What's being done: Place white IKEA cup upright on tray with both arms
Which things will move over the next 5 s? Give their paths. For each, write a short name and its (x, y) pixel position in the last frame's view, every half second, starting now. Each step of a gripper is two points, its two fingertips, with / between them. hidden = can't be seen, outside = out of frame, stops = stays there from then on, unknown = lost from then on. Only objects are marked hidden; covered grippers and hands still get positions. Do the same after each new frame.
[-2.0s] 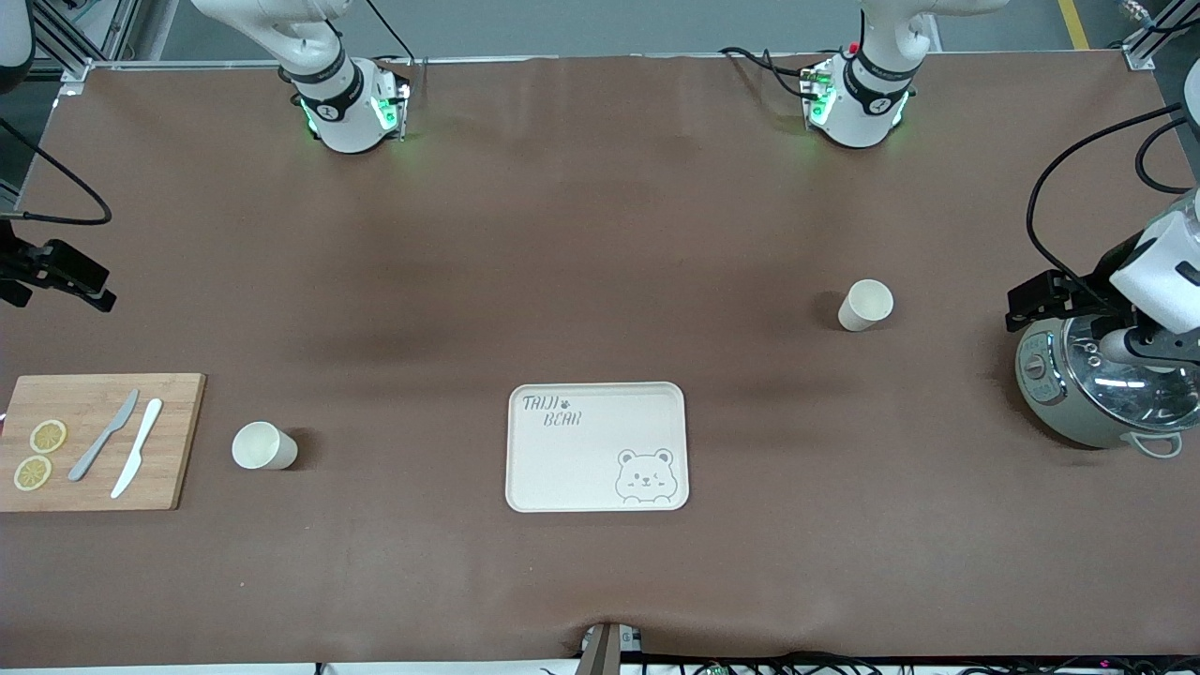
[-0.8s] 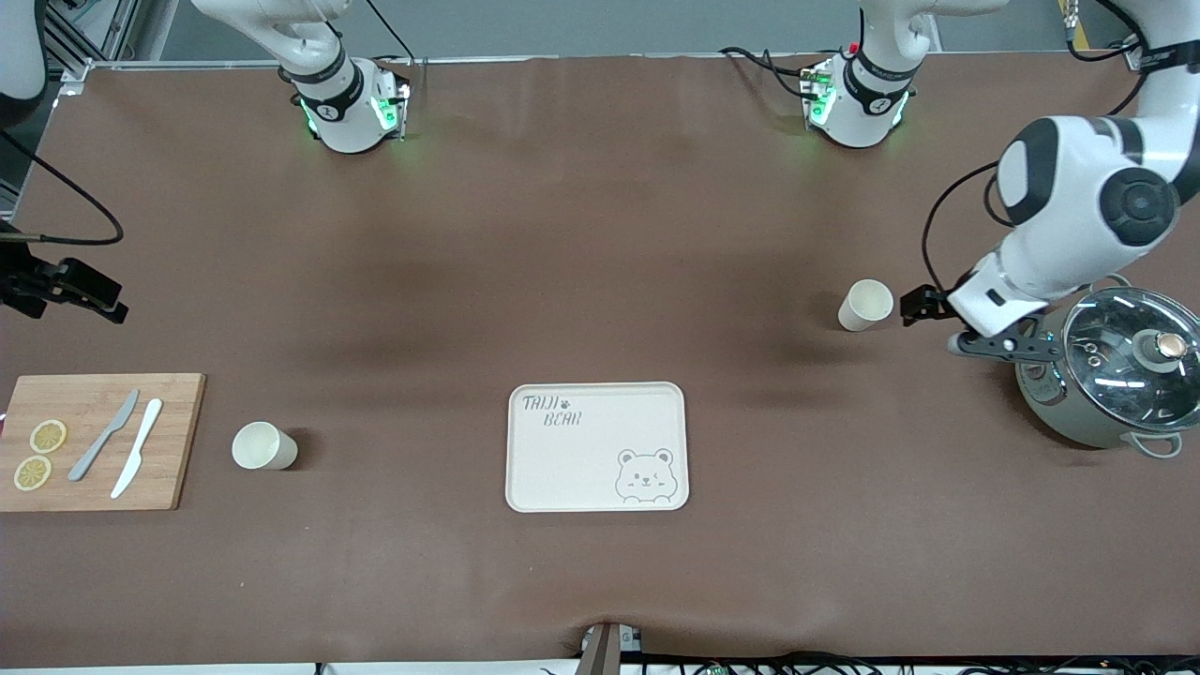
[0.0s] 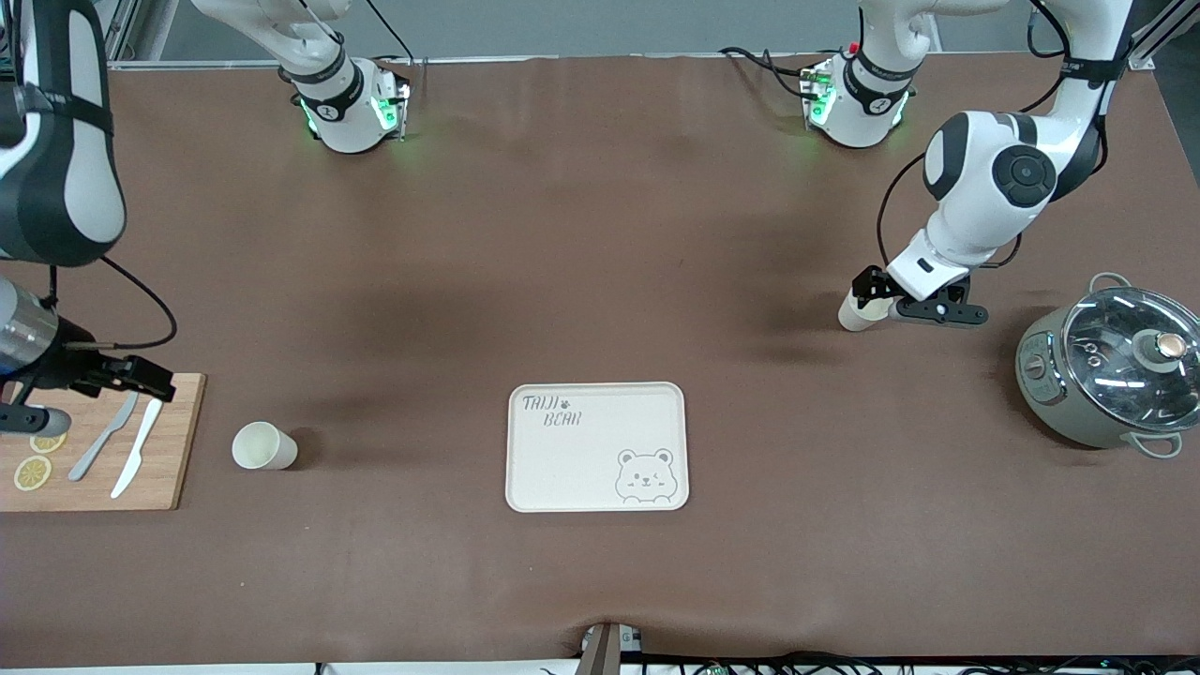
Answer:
white cup: (864, 304) (864, 304) (864, 304) (864, 304) (864, 304) (864, 304) (864, 304) (848, 317) (816, 343) (783, 370) (734, 392)
robot's left gripper: (860, 306)/(913, 311) (873, 303)/(924, 310) (880, 305)/(931, 312) (873, 311)/(922, 317) (860, 309)/(909, 317) (855, 311)/(903, 319) (855, 311)/(903, 319) (865, 317)/(882, 320) (872, 330)/(874, 331) (821, 380)/(823, 380) (744, 396)/(747, 395)
robot's right gripper: (102, 391)/(169, 395) (109, 440)/(176, 436) (146, 450)/(208, 443) (166, 449)/(225, 442) (180, 447)/(237, 439) (196, 444)/(250, 437) (207, 448)/(261, 440) (215, 456)/(267, 449) (215, 457)/(267, 449) (235, 456)/(260, 453) (247, 456)/(250, 455)

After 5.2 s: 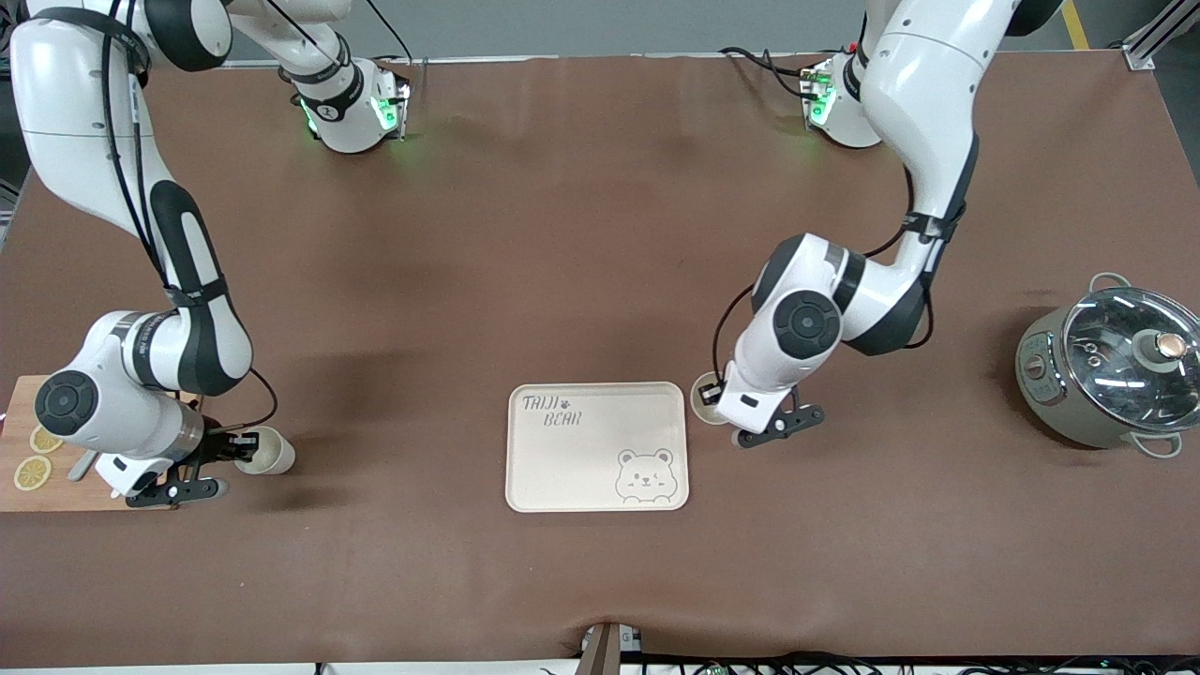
white cup: (713, 398) (663, 404) (645, 411) stops
white cup: (263, 450) (277, 455) (309, 454) (369, 452) (430, 450) (488, 448) (503, 446) (518, 444) (526, 441) stops
robot's left gripper: (726, 397)/(728, 396) (672, 404)/(674, 404) (655, 413)/(657, 412) (646, 420)/(663, 414) (633, 419)/(678, 399) (642, 411)/(690, 388) (750, 423)/(807, 405) (922, 412)/(989, 408) (1010, 342)/(1081, 351) (999, 295)/(1072, 307) (1027, 262)/(1110, 276)
robot's right gripper: (247, 457)/(250, 456) (260, 461)/(262, 460) (295, 455)/(297, 455) (384, 439)/(386, 439) (441, 434)/(443, 435) (477, 440)/(479, 441) (497, 439)/(499, 440) (507, 436)/(509, 436) (513, 433)/(515, 433) stops

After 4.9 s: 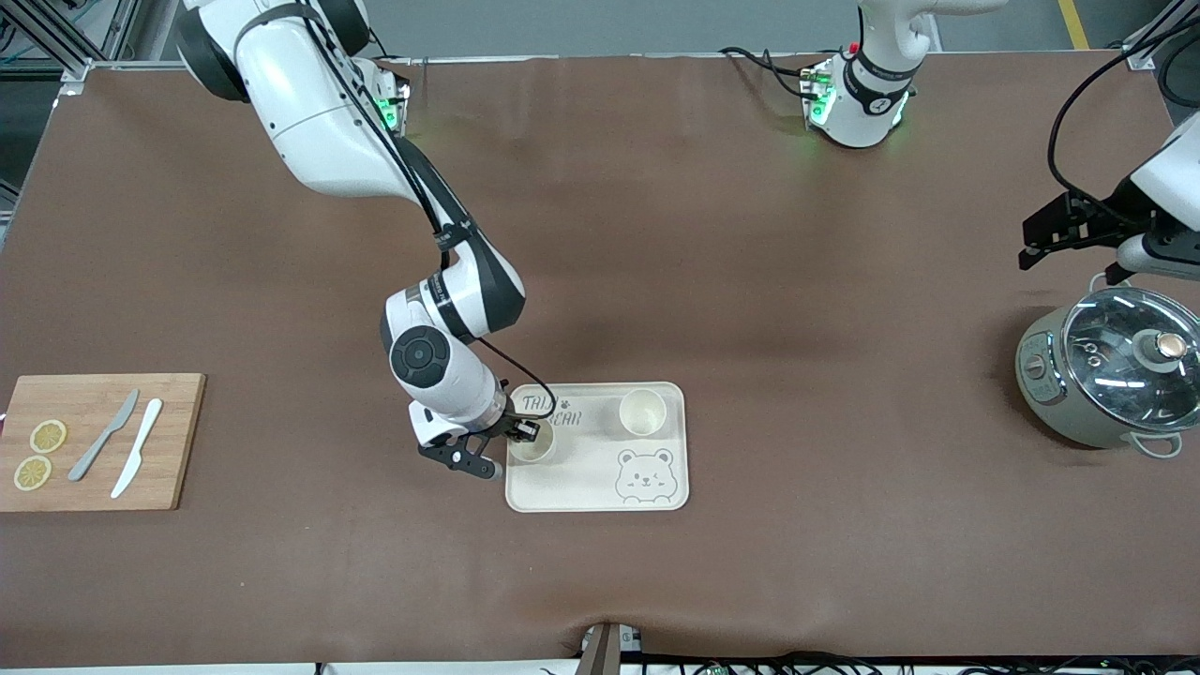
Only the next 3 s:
robot's left gripper: (1023, 266)/(1102, 280) (1017, 263)/(1099, 275) (1020, 249)/(1105, 256) (1000, 257)/(1084, 266) (1002, 254)/(1085, 263) (994, 238)/(1075, 249) (992, 241)/(1072, 251)
robot's right gripper: (519, 432)/(521, 433) (501, 429)/(534, 440) (468, 391)/(520, 407) (339, 288)/(402, 300) (196, 251)/(261, 256) (55, 244)/(121, 247) (18, 248)/(86, 253)

